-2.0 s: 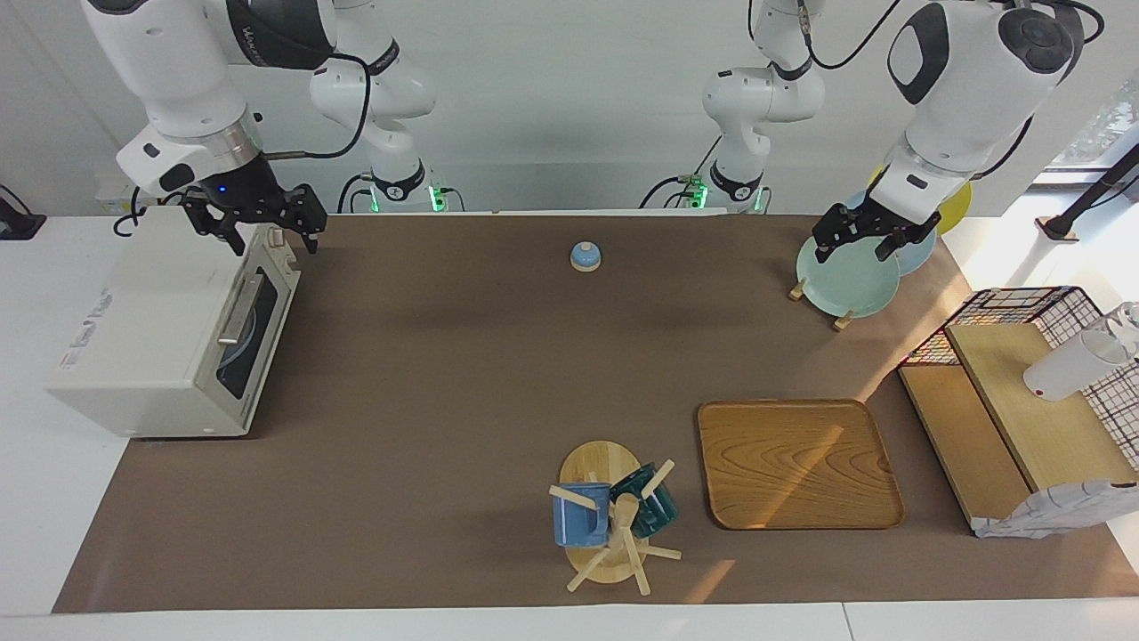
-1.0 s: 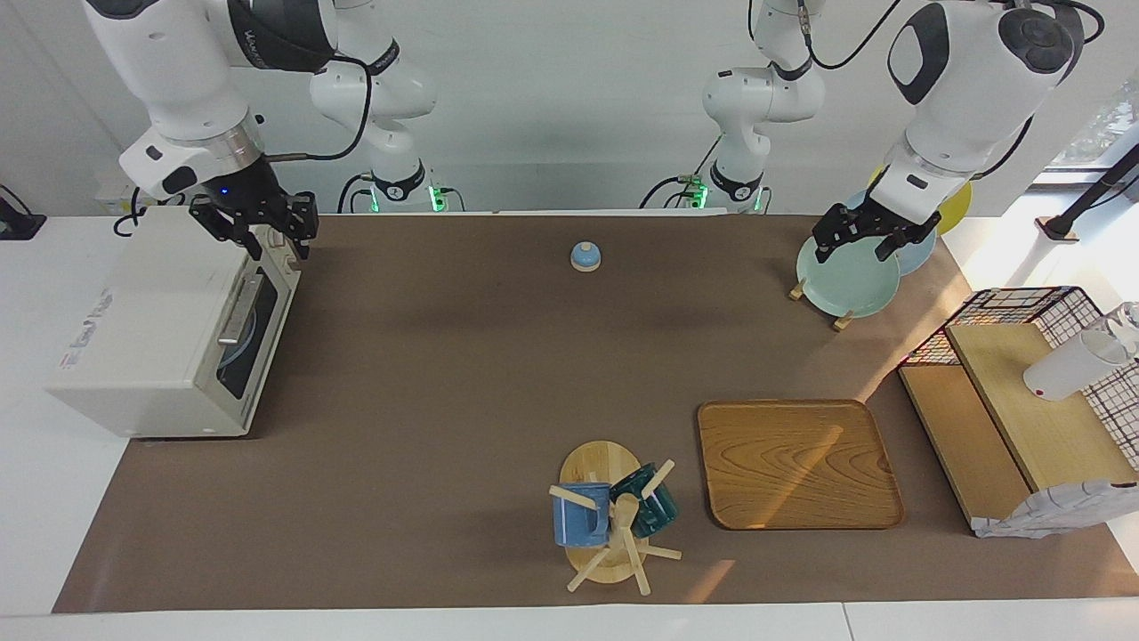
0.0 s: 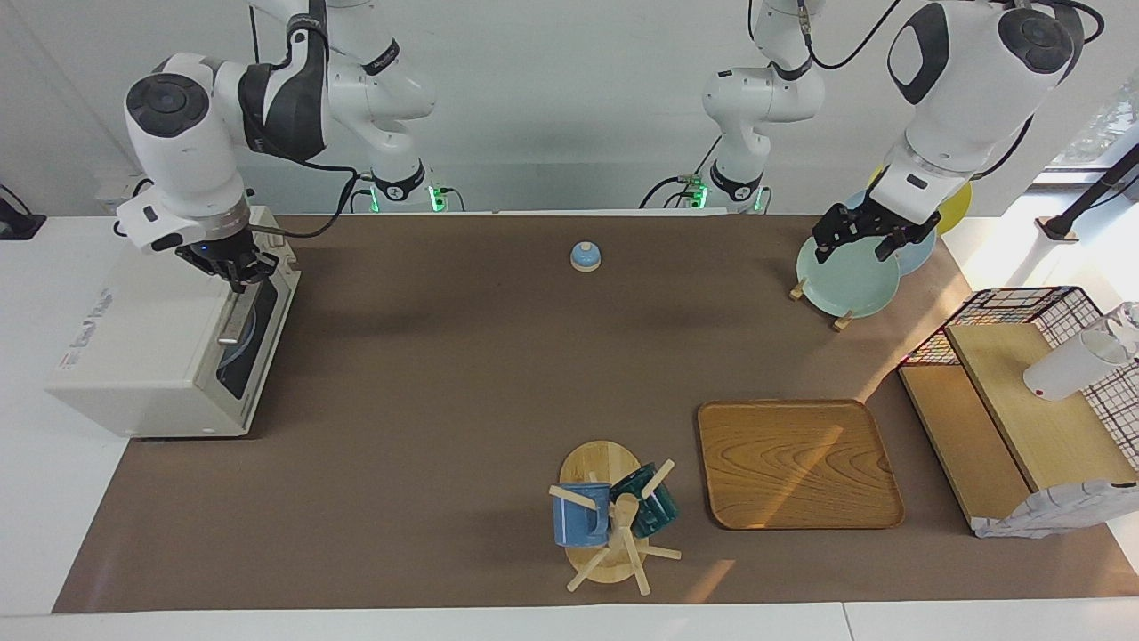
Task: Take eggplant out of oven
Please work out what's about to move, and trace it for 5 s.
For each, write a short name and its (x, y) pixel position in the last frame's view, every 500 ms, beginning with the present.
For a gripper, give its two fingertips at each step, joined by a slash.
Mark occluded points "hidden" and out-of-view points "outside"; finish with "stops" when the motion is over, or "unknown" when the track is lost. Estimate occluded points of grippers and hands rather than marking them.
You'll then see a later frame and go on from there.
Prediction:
oven door with glass window: (256, 333) (257, 333) (267, 335) (294, 348) (303, 355) stops
light blue plate: (254, 335) (254, 335) (254, 335) (254, 335) (254, 335) (254, 335) (254, 335) (254, 335) (254, 335) (252, 336) (360, 332)
dark purple eggplant: hidden hidden hidden (242, 337) (253, 338) (269, 337) (269, 337) (269, 337) (269, 337) (266, 339) (361, 335)
robot's right gripper: (241, 289)/(241, 289) (237, 297)/(238, 297) (277, 309)/(277, 310) (341, 347)/(342, 347) (358, 361)/(358, 361) (389, 358)/(389, 358) (317, 336)/(351, 343) (289, 336)/(322, 342) (293, 340)/(317, 344) (311, 338)/(313, 338) (441, 322)/(442, 322)

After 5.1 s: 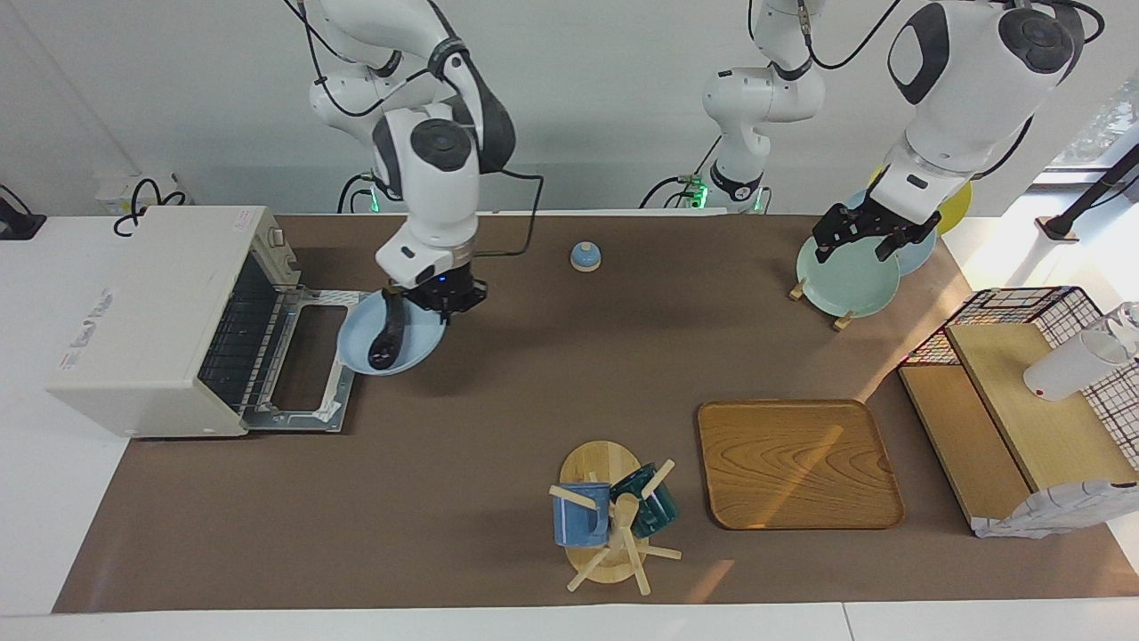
oven door with glass window: (310, 360) (310, 360) (310, 360) (310, 360) (310, 360) (310, 360) (310, 360) (310, 360) (309, 359) (297, 351) (276, 341)
light blue plate: (392, 331) (543, 341) (584, 348) stops
dark purple eggplant: (388, 333) (535, 342) (585, 346) (607, 344) stops
robot's left gripper: (824, 258)/(880, 255) (824, 258)/(880, 255) (824, 258)/(880, 255) (824, 258)/(880, 255) (820, 258)/(876, 255) (798, 254)/(855, 251) (679, 298)/(732, 296) (598, 349)/(644, 342) (584, 349)/(628, 340) (575, 347)/(617, 337) (580, 350)/(614, 342)
robot's right gripper: (480, 316)/(481, 316) (619, 335)/(620, 335) (633, 343)/(639, 343) (585, 352)/(598, 353) (436, 361)/(437, 361) (381, 370)/(382, 370) (373, 366)/(373, 366) (366, 364)/(366, 364) (360, 357)/(361, 357) (341, 336)/(342, 336) (260, 303)/(261, 303)

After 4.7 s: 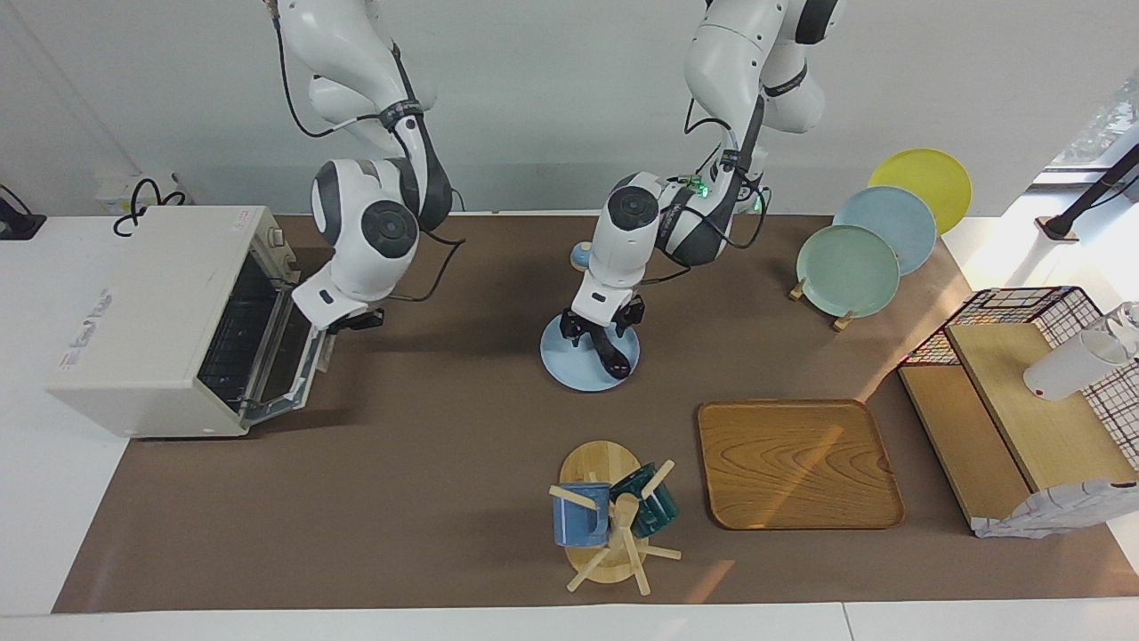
oven door with glass window: (288, 345) (268, 338) (256, 333) stops
dark purple eggplant: (607, 344) (605, 345) (615, 349) (668, 369) (788, 427) (815, 466) stops
robot's left gripper: (577, 348)/(616, 338) (582, 350)/(612, 343) (591, 351)/(605, 347) (656, 370)/(671, 367) (780, 419)/(795, 417) (802, 464)/(818, 463) (793, 461)/(809, 461) (789, 454)/(831, 453) (820, 399)/(875, 397) (851, 305)/(911, 303) (827, 261)/(883, 258)
robot's right gripper: (311, 319)/(312, 319) (249, 301)/(251, 301) (241, 277)/(248, 278) (259, 231)/(283, 232) (244, 232)/(306, 234) (248, 235)/(311, 236) (244, 235)/(308, 237) stops

